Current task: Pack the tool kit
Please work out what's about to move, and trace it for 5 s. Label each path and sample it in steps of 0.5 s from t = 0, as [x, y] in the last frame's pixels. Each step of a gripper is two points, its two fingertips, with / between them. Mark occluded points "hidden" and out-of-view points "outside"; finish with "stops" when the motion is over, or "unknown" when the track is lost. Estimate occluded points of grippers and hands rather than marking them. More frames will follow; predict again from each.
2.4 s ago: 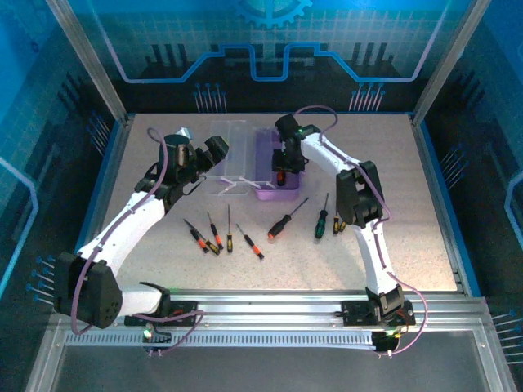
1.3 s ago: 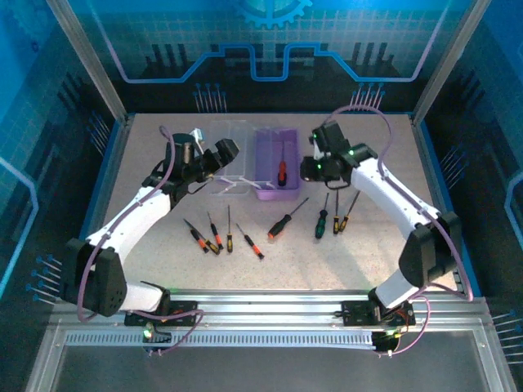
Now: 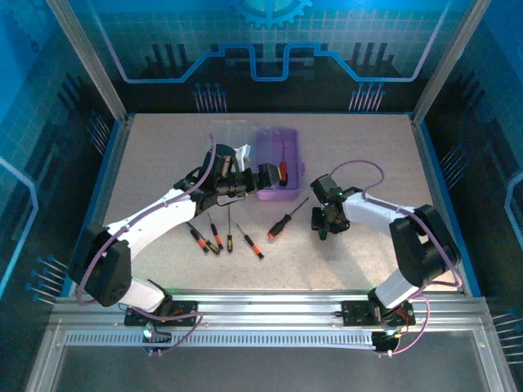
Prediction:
green-handled screwdriver: [322, 217] [323, 217] [324, 213] [315, 184] [295, 158] [287, 160] [285, 163] [284, 164] [270, 167] [264, 169] [265, 170]
robot's left gripper: [260, 183]/[280, 176] [260, 182]/[280, 175] [259, 182]/[280, 176] [245, 175]/[267, 167] [225, 166]/[247, 156] [219, 163]/[241, 151] [219, 163]/[241, 151] [219, 163]/[241, 151] [221, 163]/[242, 150] [221, 161]/[242, 149] [211, 154]/[231, 141]
robot's right gripper: [318, 226]/[327, 227] [319, 226]/[326, 227] [319, 221]/[325, 221] [308, 189]/[315, 190] [290, 165]/[296, 166] [283, 168]/[289, 169] [281, 173]/[287, 174] [279, 171]/[288, 173] [280, 165]/[290, 167] [290, 171]/[300, 173] [311, 216]/[324, 218]

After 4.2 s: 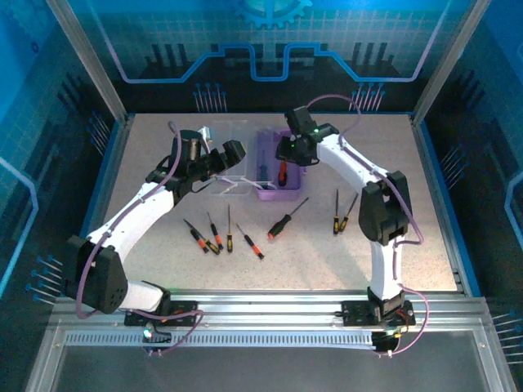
large black and orange screwdriver: [287, 220] [287, 220] [287, 220] [287, 220] [287, 220] [291, 220] [300, 222] [312, 222] [317, 211] [298, 165] [283, 161]
robot's left gripper: [221, 163]/[242, 150] [217, 158]/[238, 145] [200, 157]/[218, 144] [191, 212]/[209, 199] [192, 219]/[210, 206] [195, 220]/[213, 207] [194, 219]/[212, 206] [194, 219]/[212, 206] [198, 218]/[216, 204] [197, 223]/[214, 208] [196, 224]/[212, 208]
robot's right gripper: [281, 156]/[291, 159] [300, 197]/[313, 199] [317, 217]/[330, 220] [287, 217]/[307, 221] [273, 220]/[292, 222] [279, 222]/[292, 225] [297, 223]/[306, 226] [303, 226]/[308, 227] [324, 222]/[329, 223] [293, 163]/[298, 163] [280, 162]/[284, 163]

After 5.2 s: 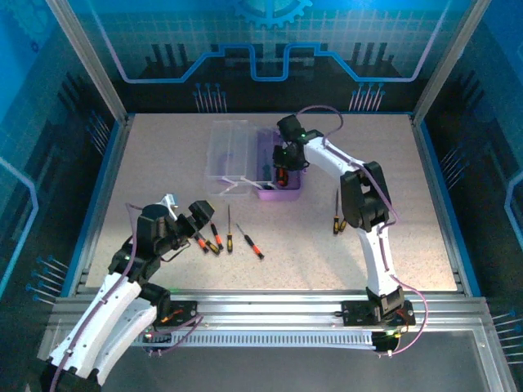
robot's left gripper: [196, 224]/[212, 208] [197, 225]/[213, 208] [196, 225]/[213, 209] [195, 225]/[212, 209] [194, 228]/[210, 213] [189, 233]/[201, 223] [211, 229]/[225, 225] [226, 235]/[237, 235] [227, 242]/[236, 242] [227, 243]/[234, 244] [225, 245]/[232, 246]
robot's right gripper: [277, 165]/[281, 166] [276, 166]/[281, 168] [275, 166]/[282, 168] [281, 148]/[288, 151] [302, 178]/[311, 179] [303, 199]/[311, 200] [293, 205]/[301, 205] [302, 210]/[311, 210] [307, 212]/[315, 213] stops

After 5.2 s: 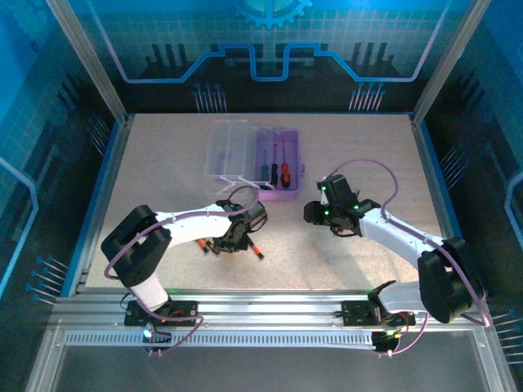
small yellow and black screwdriver: [230, 230] hidden [248, 208] [261, 207] [262, 194] [267, 154] [257, 157] [247, 160] stops
robot's left gripper: [228, 245]/[230, 246] [229, 231]/[231, 232] [243, 224]/[245, 224] [257, 223]/[259, 223] [252, 222]/[261, 223] [192, 219]/[223, 216] [179, 233]/[207, 224] [188, 232]/[216, 224] [191, 231]/[220, 223] [197, 233]/[218, 227] [204, 244]/[218, 237]
robot's right gripper: [307, 213]/[316, 214] [305, 211]/[314, 213] [276, 196]/[285, 198] [260, 188]/[265, 190] [262, 186]/[262, 187] [270, 138]/[270, 138] [253, 142]/[254, 142] [245, 147]/[248, 149] [247, 146]/[252, 149] [267, 150]/[270, 151] [276, 183]/[281, 184]

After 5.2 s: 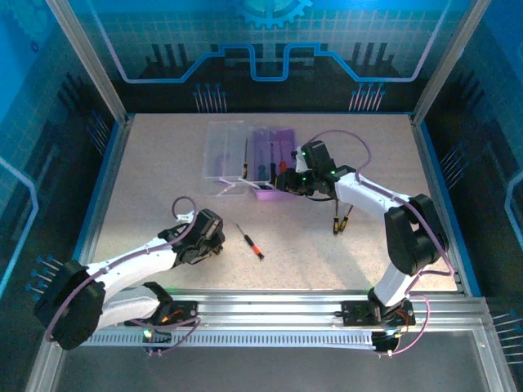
small yellow and black screwdriver: [337, 214] [337, 214] [337, 214] [336, 214] [335, 213] [330, 208] [313, 186] [283, 171] [253, 155] stops
robot's left gripper: [205, 242]/[217, 235] [211, 236]/[222, 232] [226, 221]/[247, 217] [225, 219]/[251, 215] [223, 219]/[248, 214] [218, 221]/[244, 215] [191, 222]/[215, 210] [179, 235]/[201, 219] stops
robot's right gripper: [277, 185]/[282, 186] [279, 185]/[284, 186] [324, 210]/[335, 210] [332, 220]/[342, 221] [330, 221]/[339, 222] [332, 221]/[335, 222] [306, 189]/[309, 189] [260, 163]/[262, 163] [252, 165]/[255, 165] [247, 165]/[255, 167] [250, 158]/[259, 160]

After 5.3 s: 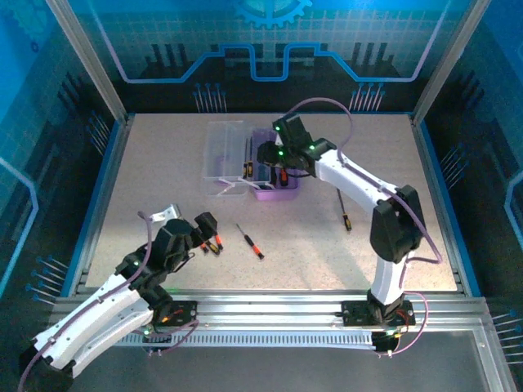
small yellow and black screwdriver: [344, 211] [344, 211] [344, 211] [345, 210] [346, 210] [346, 210] [346, 210] [346, 210] [344, 209] [342, 207] [329, 196]
robot's left gripper: [187, 231]/[210, 217] [216, 223]/[235, 214] [241, 224]/[260, 219] [241, 224]/[260, 219] [240, 224]/[260, 219] [230, 225]/[250, 220] [225, 225]/[246, 219] [224, 224]/[243, 217] [223, 225]/[243, 219] [223, 225]/[243, 218] [206, 228]/[229, 218]
robot's right gripper: [260, 156]/[270, 157] [317, 197]/[331, 200] [342, 218]/[356, 223] [335, 218]/[347, 223] [338, 219]/[350, 223] [339, 217]/[351, 221] [338, 213]/[349, 216] [338, 214]/[348, 217] [339, 215]/[346, 217] [340, 215]/[344, 216] [333, 206]/[336, 207]

